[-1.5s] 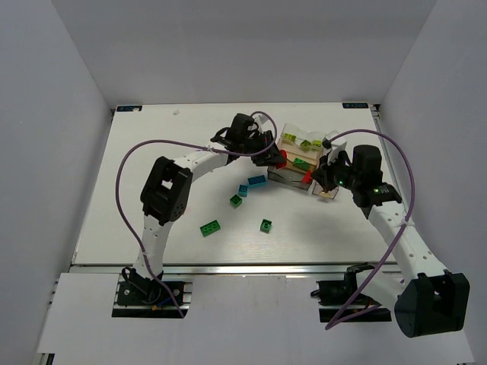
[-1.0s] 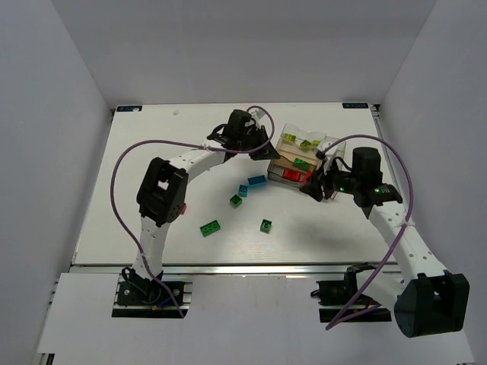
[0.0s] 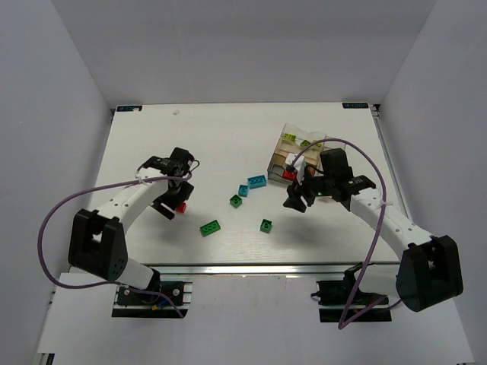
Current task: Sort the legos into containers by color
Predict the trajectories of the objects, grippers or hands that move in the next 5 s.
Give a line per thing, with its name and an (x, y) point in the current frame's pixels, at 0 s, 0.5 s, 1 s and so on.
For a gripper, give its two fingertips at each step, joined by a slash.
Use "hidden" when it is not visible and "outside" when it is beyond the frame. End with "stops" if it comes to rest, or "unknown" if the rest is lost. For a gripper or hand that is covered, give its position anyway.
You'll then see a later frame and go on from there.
small red lego brick: (181, 208) (201, 194) (220, 181) (245, 167) (260, 168) (276, 169) (278, 170) (278, 170) hidden (278, 170) (278, 170)
small green lego brick: (266, 226) (266, 226) (266, 226) (266, 226) (266, 226) (266, 226) (266, 226) hidden hidden (281, 163) hidden
robot's left gripper: (172, 216)/(184, 199) (172, 216)/(182, 203) (186, 203)/(193, 197) (249, 161)/(253, 159) (280, 161)/(285, 161) (277, 160)/(283, 159) (234, 172)/(247, 170) (192, 199)/(209, 193) (183, 231)/(200, 221) (199, 234)/(213, 219) (205, 236)/(219, 219)
robot's right gripper: (283, 204)/(289, 190) (285, 202)/(291, 189) (287, 197)/(292, 188) (298, 182)/(298, 182) (303, 180)/(303, 180) (292, 198)/(300, 187) (282, 236)/(282, 215) (268, 238)/(270, 218) (264, 227)/(266, 219) (279, 168)/(286, 162) (305, 157)/(313, 155)

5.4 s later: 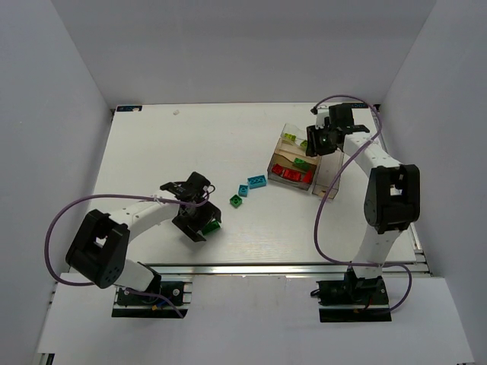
long green lego brick: (210, 228) (212, 226) (212, 225) (212, 223) (216, 223) (221, 224) (236, 204) (258, 173) (280, 142) (284, 150) (288, 158)
robot's left gripper: (205, 239)/(219, 222) (206, 239)/(220, 223) (204, 236)/(219, 221) (202, 229)/(219, 215) (207, 225)/(217, 218) (210, 224)/(224, 214) (220, 220)/(227, 215) (246, 169)/(253, 166) (278, 134)/(284, 131) (278, 138)/(286, 135) (276, 131)/(281, 129)
robot's right gripper: (307, 154)/(316, 152) (302, 152)/(320, 148) (299, 158)/(316, 152) (297, 161)/(314, 154) (297, 162)/(314, 155) (297, 164)/(314, 158) (298, 164)/(315, 158) (307, 163)/(307, 163) (314, 166)/(314, 166) (309, 172)/(317, 169) (296, 185)/(300, 178)

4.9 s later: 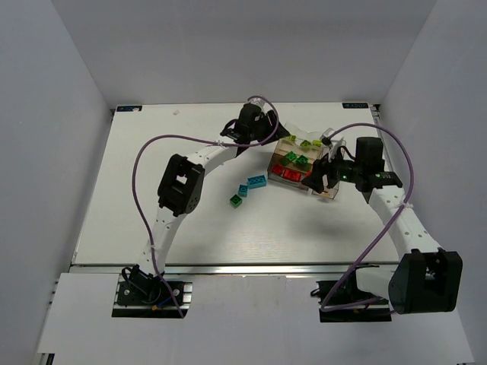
small green lego brick: (236, 201) (236, 201) (236, 201) hidden hidden hidden hidden (294, 157) stops
robot's left gripper: (279, 137)/(288, 133) (221, 135)/(231, 131) (178, 180)/(191, 173) (172, 190)/(186, 182) (171, 191)/(185, 182) (193, 193)/(207, 185) (210, 193)/(227, 187) (224, 186)/(243, 181) (237, 184)/(256, 185) (236, 189)/(248, 191) (241, 190)/(249, 192)
robot's right gripper: (301, 181)/(312, 170) (264, 204)/(267, 194) (240, 210)/(251, 198) (232, 207)/(243, 196) (233, 205)/(237, 199) (267, 157)/(273, 153) (293, 145)/(300, 143) (291, 151)/(304, 147) (293, 151)/(301, 142) (298, 154)/(306, 145) (303, 152)/(308, 146)

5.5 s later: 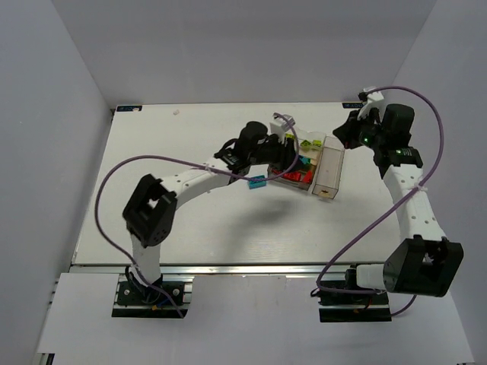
small blue lego brick: (304, 160) (329, 164) (328, 171) (327, 178) (326, 184) (326, 185) hidden hidden (326, 185) stops
long blue lego brick: (257, 181) (257, 181) (257, 181) (257, 181) (257, 181) (257, 181) hidden (271, 190) (321, 178) (328, 173) (328, 170)
robot's left gripper: (299, 163)/(304, 166) (326, 166)/(331, 169) (327, 162)/(334, 165) (245, 150)/(255, 150) (197, 197)/(214, 191) (186, 206)/(202, 198) (183, 213)/(199, 204) (184, 211)/(200, 202) (194, 205)/(210, 198) (198, 203)/(215, 197) (202, 198)/(222, 194)
robot's right gripper: (334, 131)/(334, 131) (350, 126)/(350, 126) (345, 130)/(346, 130) (302, 174)/(305, 163) (261, 193)/(261, 172) (255, 195)/(252, 175) (254, 192)/(253, 185) (245, 187)/(244, 179) (313, 169)/(319, 165) (319, 166)/(334, 161) (323, 151)/(341, 143)

